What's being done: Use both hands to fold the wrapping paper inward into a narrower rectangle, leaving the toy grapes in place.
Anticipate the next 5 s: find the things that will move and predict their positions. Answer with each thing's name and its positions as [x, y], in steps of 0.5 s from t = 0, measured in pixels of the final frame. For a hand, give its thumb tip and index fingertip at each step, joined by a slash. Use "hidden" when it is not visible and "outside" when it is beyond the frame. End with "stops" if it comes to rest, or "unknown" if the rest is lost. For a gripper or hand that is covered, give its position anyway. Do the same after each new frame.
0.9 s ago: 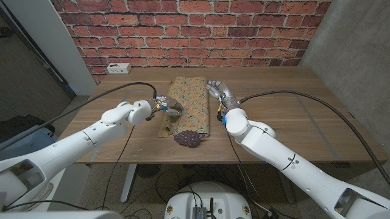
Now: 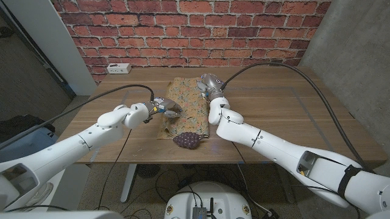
floral wrapping paper: [185, 108] [185, 109] [185, 109] [185, 109] [186, 109] [190, 107] [195, 105] stops
right robot hand: [197, 88]/[199, 80] [195, 90]/[198, 83] [192, 93]/[197, 86] [190, 96]/[196, 89] [188, 98]/[195, 91] [194, 99]/[200, 91] [199, 98]/[207, 88] [189, 96]/[200, 84] [191, 93]/[201, 81] [197, 97]/[206, 86] [201, 106]/[209, 95]

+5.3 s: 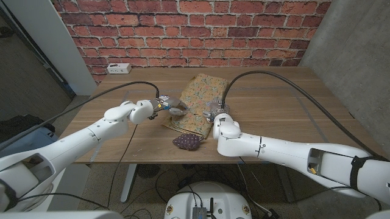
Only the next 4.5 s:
left robot hand: [183, 113]/[188, 109] [184, 113]/[188, 109] [184, 113]/[188, 109] [184, 113]/[188, 109] [185, 113]/[188, 109] [185, 113]/[189, 109] [185, 112]/[188, 107] [184, 104]/[186, 97] [182, 96]/[182, 87] [176, 88]/[175, 78]
right robot hand: [203, 113]/[211, 101] [204, 116]/[208, 105] [203, 113]/[210, 102] [202, 112]/[211, 100] [203, 123]/[209, 112] [204, 127]/[208, 115] [204, 127]/[208, 115] [204, 127]/[209, 115] [203, 121]/[210, 110] [199, 106]/[213, 97]

